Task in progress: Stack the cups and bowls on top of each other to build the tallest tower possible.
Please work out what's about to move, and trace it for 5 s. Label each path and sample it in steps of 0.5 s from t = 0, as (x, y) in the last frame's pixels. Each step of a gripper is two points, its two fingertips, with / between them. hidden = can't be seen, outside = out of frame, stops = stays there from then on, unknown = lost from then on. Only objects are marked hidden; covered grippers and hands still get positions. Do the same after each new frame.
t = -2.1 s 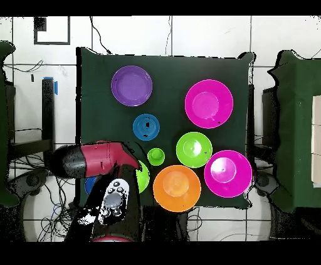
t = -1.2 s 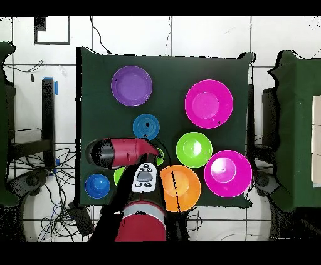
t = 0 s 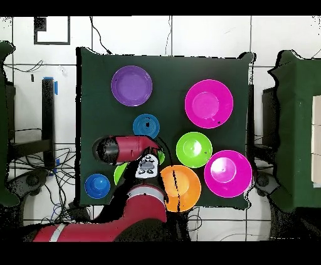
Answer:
gripper: (123, 145)/(132, 146) (121, 144)/(130, 145) (116, 141)/(126, 141) (115, 139)/(125, 139) (116, 139)/(125, 139) (116, 139)/(126, 140) (116, 138)/(125, 139) (119, 135)/(129, 135) (126, 129)/(136, 130) (136, 120)/(146, 120) (145, 116)/(156, 117)

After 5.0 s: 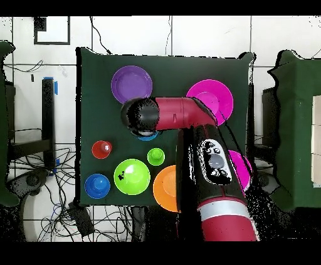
gripper: (144, 117)/(155, 117) (161, 113)/(172, 112) (174, 114)/(184, 112) (174, 116)/(183, 114) (173, 118)/(182, 116) (174, 115)/(183, 112) (175, 111)/(184, 108) (179, 111)/(189, 107) (184, 109)/(193, 105) (188, 106)/(197, 101) (183, 100)/(192, 95)

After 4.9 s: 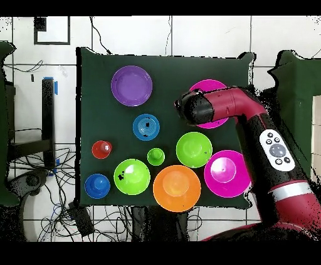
pink bowl: (209, 104) (206, 100) (200, 97) (198, 97) (212, 94) stops
gripper: (185, 100)/(194, 95) (175, 102)/(183, 98) (171, 106)/(179, 101) (172, 106)/(172, 106) (168, 106)/(168, 106) (162, 109)/(162, 109) (158, 114)/(165, 109) (160, 114)/(168, 109) (168, 116)/(176, 111) (171, 113)/(180, 108) (168, 109)/(177, 103)

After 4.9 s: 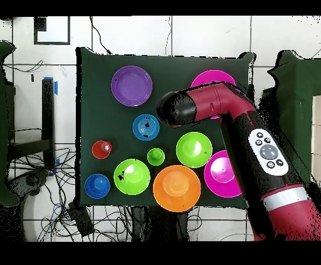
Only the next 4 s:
gripper: (169, 110)/(178, 104) (169, 103)/(178, 97) (174, 93)/(183, 87) (173, 85)/(182, 79) (170, 80)/(178, 73) (173, 77)/(180, 69) (174, 76)/(181, 68) (172, 81)/(179, 72) (176, 85)/(183, 76)

